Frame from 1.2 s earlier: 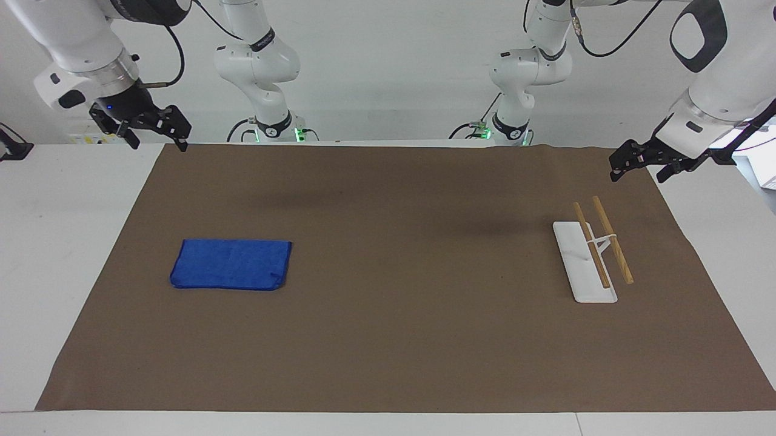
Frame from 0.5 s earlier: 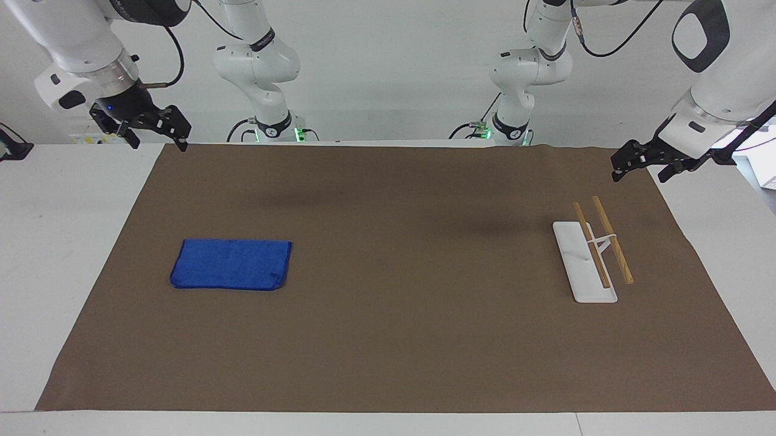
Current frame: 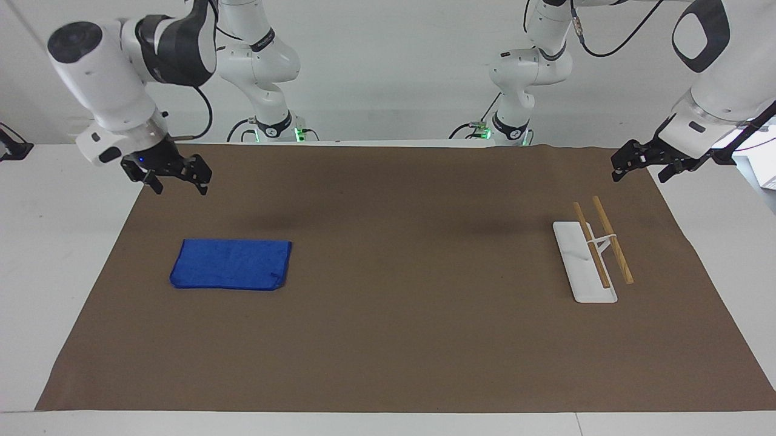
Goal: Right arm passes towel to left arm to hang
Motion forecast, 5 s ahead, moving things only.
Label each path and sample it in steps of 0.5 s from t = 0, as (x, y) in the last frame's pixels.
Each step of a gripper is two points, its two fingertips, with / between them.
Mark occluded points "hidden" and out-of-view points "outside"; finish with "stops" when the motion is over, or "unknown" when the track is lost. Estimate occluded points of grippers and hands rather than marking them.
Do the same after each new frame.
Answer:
blue towel: (230, 264) (230, 264) (230, 264) (230, 263) (238, 261) (292, 247) (367, 227) (409, 213) stops
left gripper: (159, 193)/(204, 194) (189, 230)/(228, 231) (204, 248)/(238, 250) (218, 253)/(237, 254) (231, 249)/(239, 250) (285, 233)/(290, 231) (362, 212)/(366, 207) (404, 199)/(408, 194) (411, 196)/(415, 191) stops
right gripper: (615, 180)/(662, 182) (615, 180)/(662, 182) (615, 180)/(662, 182) (615, 180)/(662, 182) (615, 180)/(663, 181) (591, 188)/(634, 182) (535, 202)/(560, 189) (462, 217)/(457, 209) (444, 221)/(440, 213) (444, 216)/(441, 211) (444, 214)/(440, 212)

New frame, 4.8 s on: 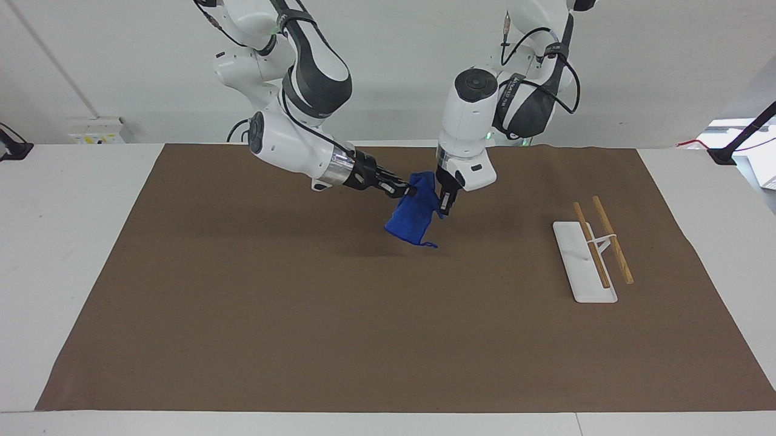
blue towel: (413, 211) (417, 212) (431, 221) (451, 221) (528, 230) (604, 239) (609, 243) (622, 246) (610, 250) (603, 252) (603, 252)
left gripper: (413, 195)/(417, 190) (413, 196)/(417, 191) (394, 201)/(406, 199) (294, 196)/(332, 202) (177, 162)/(223, 167) (131, 127)/(183, 132) (142, 133)/(194, 136) (145, 134)/(198, 136) (138, 133)/(188, 136) stops
right gripper: (444, 214)/(440, 212) (444, 214)/(440, 211) (448, 206)/(444, 203) (470, 192)/(465, 190) (562, 199)/(557, 196) (658, 217)/(655, 214) (675, 231)/(672, 228) (695, 235)/(690, 231) (671, 243)/(664, 235) (629, 218)/(642, 208) (605, 179)/(645, 171)

